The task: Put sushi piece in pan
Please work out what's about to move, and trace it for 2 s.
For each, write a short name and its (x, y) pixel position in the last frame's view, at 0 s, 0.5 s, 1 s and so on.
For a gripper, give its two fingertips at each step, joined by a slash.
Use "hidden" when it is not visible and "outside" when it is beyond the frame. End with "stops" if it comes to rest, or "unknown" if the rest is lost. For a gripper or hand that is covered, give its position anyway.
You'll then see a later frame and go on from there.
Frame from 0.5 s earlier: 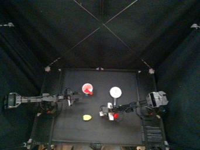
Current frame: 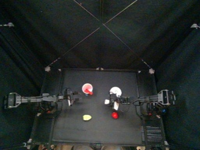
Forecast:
white sushi piece: (107, 102) (114, 95) (118, 91) stops
right gripper: (107, 104)/(107, 99) (114, 97)/(115, 93) (117, 93)/(118, 90) stops

